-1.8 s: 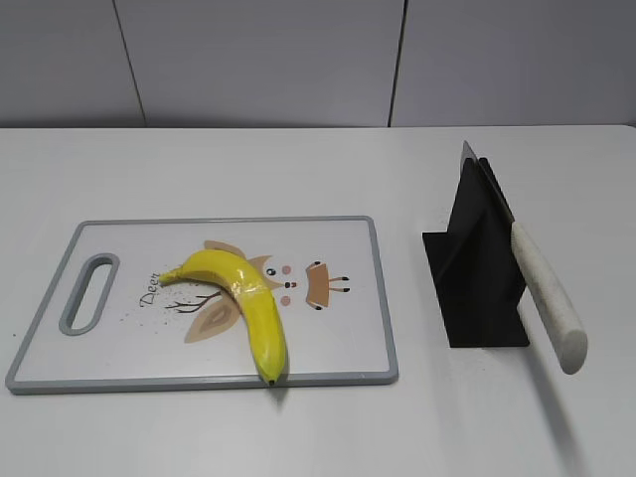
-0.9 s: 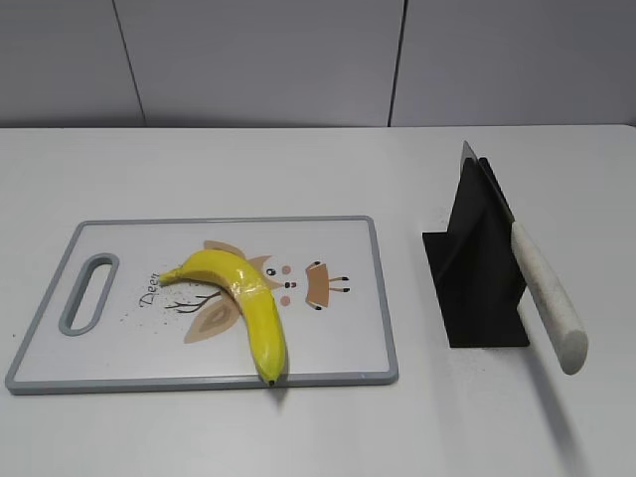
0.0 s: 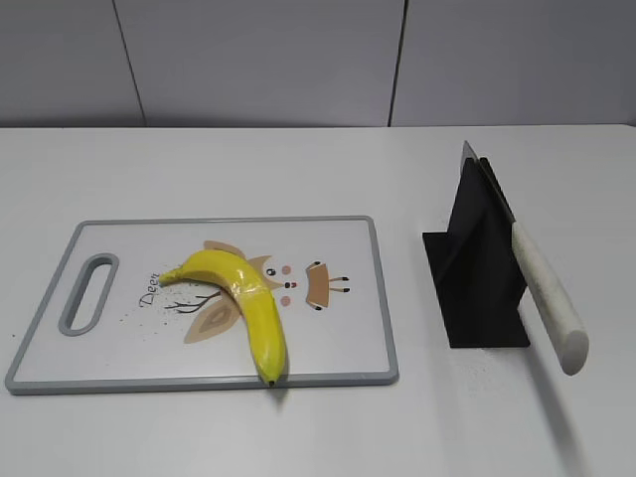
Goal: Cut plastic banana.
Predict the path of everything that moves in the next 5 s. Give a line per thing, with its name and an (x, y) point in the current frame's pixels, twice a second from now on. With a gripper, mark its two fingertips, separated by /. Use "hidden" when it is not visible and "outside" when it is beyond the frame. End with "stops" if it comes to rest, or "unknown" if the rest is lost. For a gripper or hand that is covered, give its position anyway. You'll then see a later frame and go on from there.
white-handled kitchen knife: (521, 250) (521, 250) (521, 250) (521, 250) (522, 251) (525, 220) (529, 148) (498, 88) (409, 128) (316, 143) (282, 160)
robot's left gripper: outside outside outside outside outside outside outside outside outside (123, 64)/(126, 128) (180, 138)/(171, 192)
robot's right gripper: outside outside outside (532, 307)/(593, 301) (511, 324)/(560, 320) (526, 331)/(549, 331) (559, 217)/(585, 217) (539, 126)/(557, 116) (457, 155)/(465, 141) (394, 157)/(395, 143) (374, 165)/(371, 150)

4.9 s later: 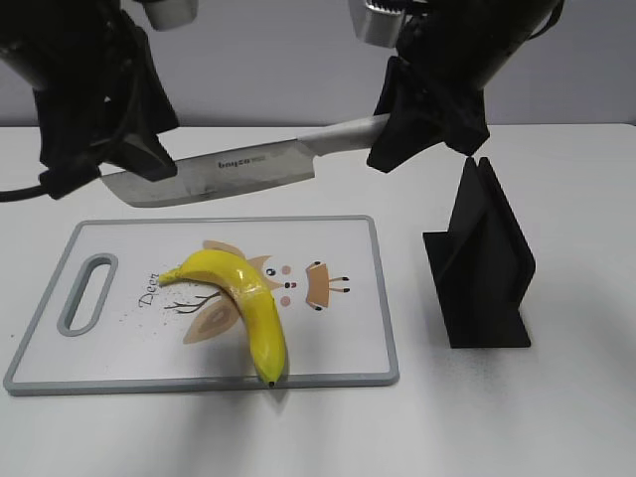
white-handled kitchen knife: (283, 160) (279, 161) (278, 190) (282, 249) (278, 239) (263, 175) (290, 143) (333, 123) (374, 100) (443, 90) (526, 108)
robot's left gripper: (176, 128)/(167, 184) (189, 177)/(186, 190) (187, 202)/(187, 202) (227, 302)/(227, 302) (219, 265)/(219, 265) (196, 196)/(196, 196) (212, 174)/(210, 225) (198, 118)/(200, 182) (4, 91)/(55, 122) outside outside
robot's right gripper: (375, 163)/(372, 148) (365, 168)/(362, 154) (362, 186)/(359, 173) (364, 280)/(361, 268) (359, 246)/(357, 234) (369, 178)/(365, 163) (373, 179)/(370, 165) (408, 184)/(408, 170) (412, 116)/(424, 108) (440, 111)/(458, 109) (530, 150)/(553, 150)

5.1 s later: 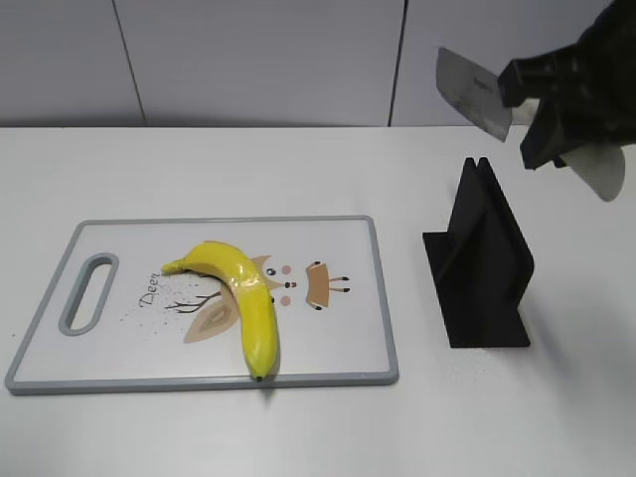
white-handled kitchen knife: (526, 120) (531, 148) (532, 163) (524, 190) (518, 215) (514, 227) (513, 233) stops
robot's right gripper: (528, 167)/(552, 168) (537, 205)/(559, 205) (532, 201)/(555, 202) (524, 204)/(547, 205) (519, 262)/(542, 264) (503, 273)/(563, 278) (497, 202)/(564, 198) (595, 224)/outside outside outside outside

